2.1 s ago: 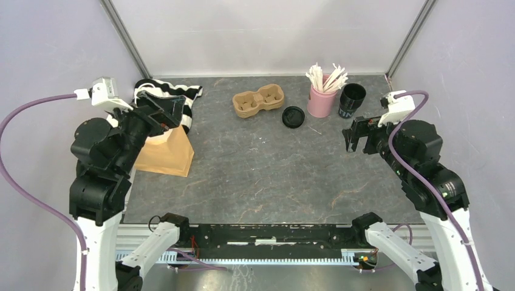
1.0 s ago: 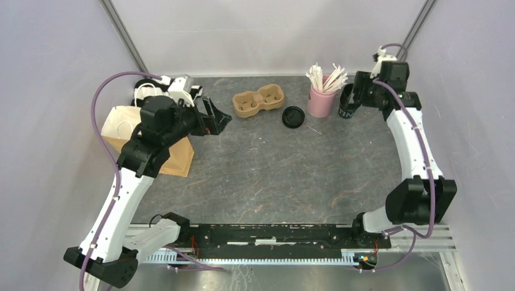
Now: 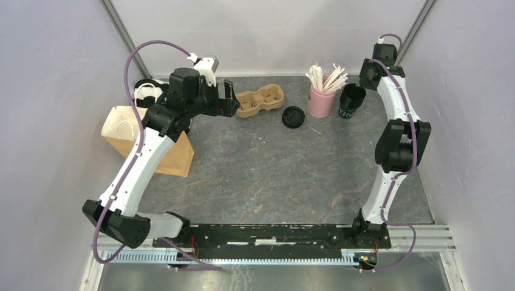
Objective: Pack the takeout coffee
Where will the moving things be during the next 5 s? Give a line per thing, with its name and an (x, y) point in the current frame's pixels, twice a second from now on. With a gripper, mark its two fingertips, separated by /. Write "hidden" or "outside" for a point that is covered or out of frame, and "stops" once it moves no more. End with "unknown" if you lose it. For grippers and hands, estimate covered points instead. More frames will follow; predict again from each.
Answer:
black coffee cup: (352, 100) (352, 100) (350, 98) (349, 97) (352, 97) (357, 101) (358, 101) (359, 102) (361, 103) (365, 98) (370, 87)
stack of black cups: (352, 100) (352, 100) (349, 100) (349, 98) (351, 99) (356, 102) (357, 103) (358, 103) (360, 105) stops
robot's right gripper: (361, 85)/(372, 87) (362, 87)/(370, 87) (364, 89)/(367, 90) (366, 89)/(367, 89) (367, 89)/(367, 89) (372, 94)/(374, 94) (372, 94)/(374, 94) (373, 94)/(373, 94) (377, 96)/(377, 96) (379, 95)/(379, 95) (384, 88)/(384, 88)

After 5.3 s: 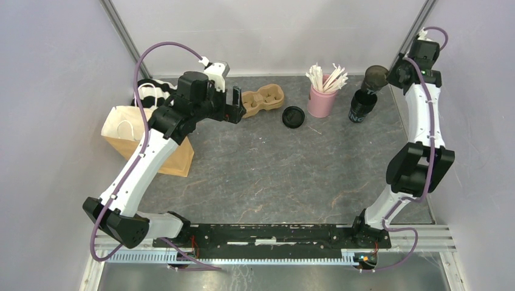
black coffee cup: (373, 80) (345, 115) (317, 150) (304, 165) stops
robot's right gripper: (391, 79)/(391, 79) (368, 90)/(368, 90) (320, 150)/(320, 150) (314, 157)/(314, 157) (306, 133)/(315, 130) (285, 118)/(294, 115) (281, 115)/(287, 114) (282, 118)/(285, 117) (283, 118)/(283, 118) (283, 118)/(283, 118) (285, 113)/(285, 113)

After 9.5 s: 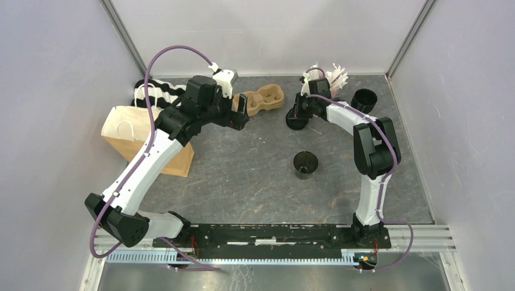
black cup lid: (297, 119) (295, 117) (291, 110) (287, 104) (283, 100) (283, 98) (283, 97) (279, 97) (276, 97) stops
robot's left gripper: (226, 111)/(248, 118) (226, 111)/(248, 118) (227, 111)/(249, 118) (229, 111)/(250, 119) (242, 100)/(261, 100) (257, 99)/(265, 84) (264, 100)/(267, 84) (266, 101)/(269, 85) (268, 101)/(271, 86) (270, 104)/(273, 88) (270, 104)/(275, 89)
robot's right gripper: (289, 117)/(289, 117) (287, 113)/(287, 113) (290, 113)/(290, 113) (285, 102)/(285, 102) (282, 101)/(282, 101) (289, 97)/(289, 97) (290, 94)/(290, 94) (285, 95)/(285, 95) (283, 95)/(283, 95) stops

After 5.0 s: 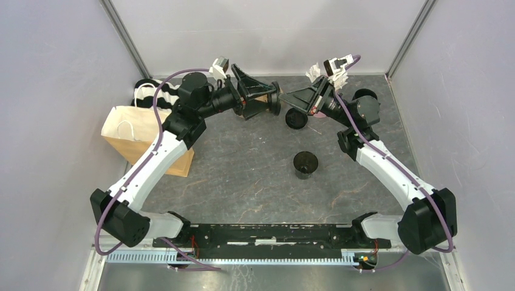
black coffee cup: (305, 164) (305, 164) (305, 164) (305, 164) (305, 164) (289, 167) stops
black cup lid: (274, 98) (272, 100) (263, 107) (260, 114) (258, 121) (257, 128) (274, 146) (285, 160) (286, 163) stops
robot's left gripper: (270, 104)/(275, 89) (268, 105)/(274, 92) (256, 110)/(266, 98) (252, 118)/(264, 108) (250, 125)/(262, 115) (249, 132)/(262, 122) (260, 148)/(276, 141) (276, 155)/(296, 161) (277, 154)/(295, 164) stops
robot's right gripper: (279, 95)/(279, 95) (278, 97)/(278, 97) (309, 112)/(323, 112) (312, 165)/(328, 162) (309, 165)/(316, 163) (291, 166)/(297, 163) (298, 151)/(319, 143) (330, 166)/(354, 164) (330, 166)/(353, 164) stops

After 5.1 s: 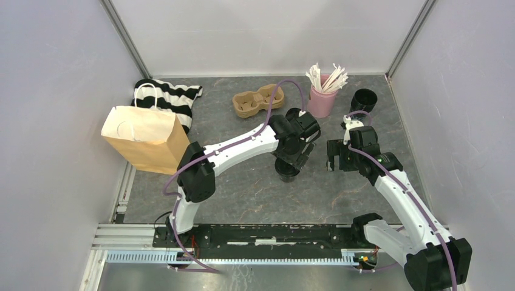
robot's left gripper: (279, 157)/(297, 167) (280, 157)/(297, 168) (281, 157)/(298, 168) (280, 156)/(299, 168) (280, 156)/(299, 168) (266, 141)/(285, 145) (271, 155)/(284, 155) (274, 164)/(283, 164) (272, 166)/(285, 165) (266, 158)/(275, 156) (268, 163)/(275, 162)
robot's right gripper: (328, 164)/(350, 162) (327, 164)/(350, 162) (327, 163)/(349, 161) (327, 163)/(349, 161) (326, 163)/(348, 161) (304, 160)/(318, 158) (295, 161)/(304, 160) (297, 168)/(302, 167) (297, 163)/(304, 163) (306, 157)/(311, 158) (302, 160)/(305, 161)

